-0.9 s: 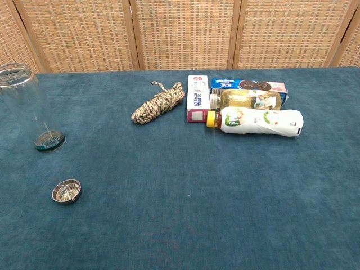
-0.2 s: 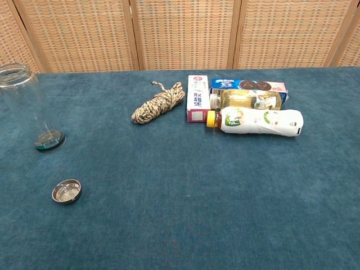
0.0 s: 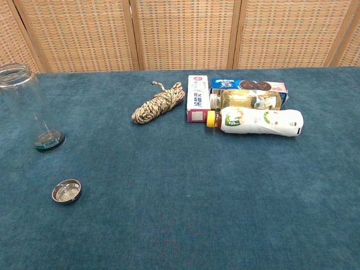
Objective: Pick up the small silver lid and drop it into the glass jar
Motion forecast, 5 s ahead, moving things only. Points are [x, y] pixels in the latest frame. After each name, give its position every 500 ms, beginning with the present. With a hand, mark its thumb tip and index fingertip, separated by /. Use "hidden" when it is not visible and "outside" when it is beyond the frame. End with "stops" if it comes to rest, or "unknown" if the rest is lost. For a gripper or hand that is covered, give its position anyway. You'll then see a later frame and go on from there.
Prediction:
black and silver robot hand: outside outside outside [21, 171]/[37, 155] [26, 182]/[41, 166] [36, 187]/[49, 173] [47, 188]/[57, 176] [57, 190]/[65, 180] [62, 192]/[66, 184] [63, 188]/[65, 184] [64, 181]/[65, 178]

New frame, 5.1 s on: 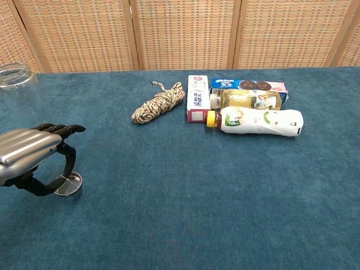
small silver strainer lid: [67, 184] [55, 140] [11, 51] [1, 31] [0, 48] [1, 59] [5, 65] [8, 69] [11, 73] stops
black and silver robot hand: [64, 179]/[65, 177] [51, 132]/[52, 129] [3, 38]/[4, 35] outside outside [0, 55]/[0, 52] [0, 59]/[0, 56] [0, 64]/[1, 61] [0, 69]/[2, 66] [0, 65]/[18, 42] outside

